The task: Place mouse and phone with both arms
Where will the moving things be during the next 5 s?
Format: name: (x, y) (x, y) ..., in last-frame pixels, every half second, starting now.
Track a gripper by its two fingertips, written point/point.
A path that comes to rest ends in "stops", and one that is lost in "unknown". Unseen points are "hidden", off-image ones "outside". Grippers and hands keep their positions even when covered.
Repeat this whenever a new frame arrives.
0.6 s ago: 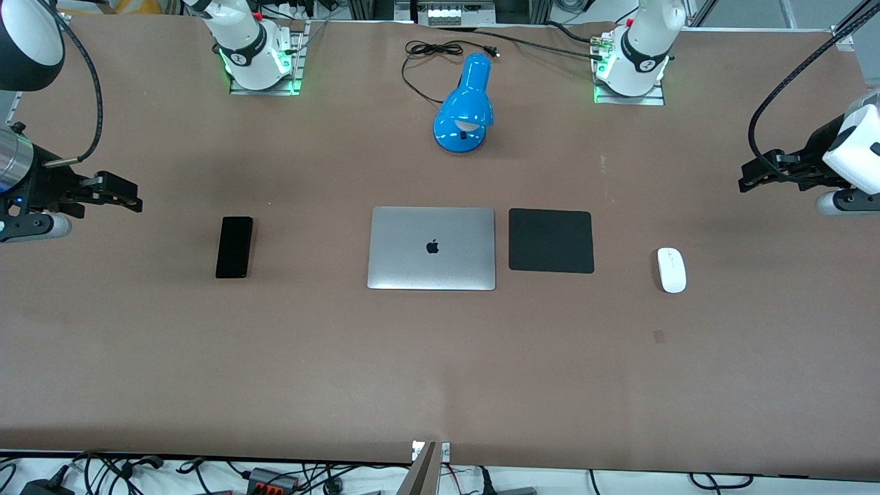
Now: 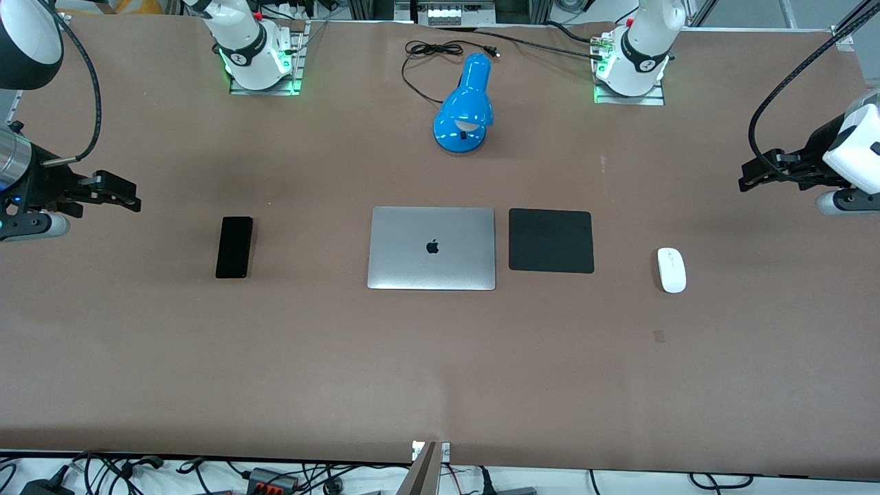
black phone: (235, 247) (235, 247) (235, 247) (235, 247) (235, 247) (235, 247) (238, 247) (254, 247) (305, 241) (329, 237) (330, 241)
robot's left gripper: (742, 187)/(796, 186) (732, 184)/(784, 183) (692, 215)/(738, 215) (674, 274)/(716, 275) (655, 271)/(693, 275) (656, 266)/(693, 269) (659, 265)/(684, 267) (657, 266)/(680, 268) (626, 259)/(651, 263) (552, 230)/(576, 229) (535, 228)/(558, 226)
robot's right gripper: (85, 212)/(137, 207) (109, 228)/(157, 223) (200, 243)/(238, 241) (210, 236)/(245, 236) (209, 237)/(243, 238) (217, 242)/(250, 244) (222, 241)/(253, 243) (238, 241)/(265, 243) (303, 233)/(331, 234) (316, 231)/(343, 231) (314, 238)/(347, 238)

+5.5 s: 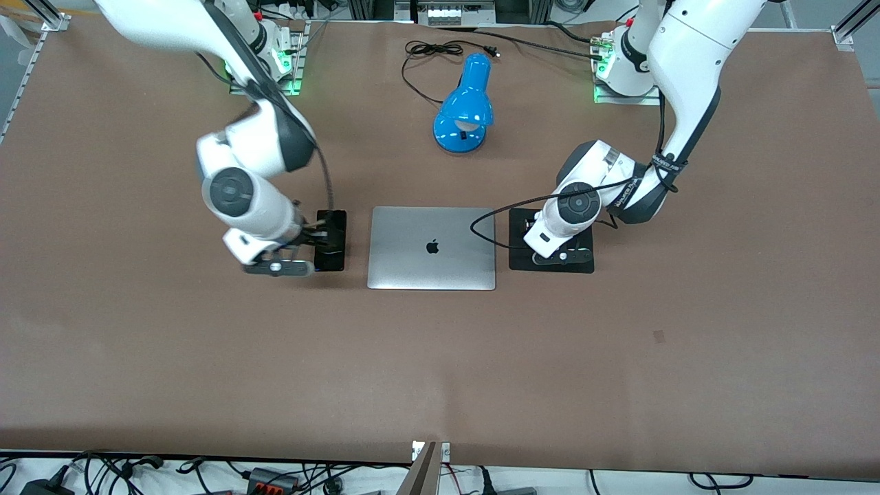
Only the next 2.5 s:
robot's left gripper: (531, 230)/(566, 228) (554, 244)/(596, 238) (592, 236)/(642, 231) (678, 210)/(735, 213) (702, 214)/(753, 215) (740, 189)/(791, 188)
robot's right gripper: (289, 243)/(327, 244) (168, 191)/(217, 194) (115, 186)/(158, 190) (66, 178)/(113, 188) (63, 182)/(110, 194) (59, 187)/(106, 198)

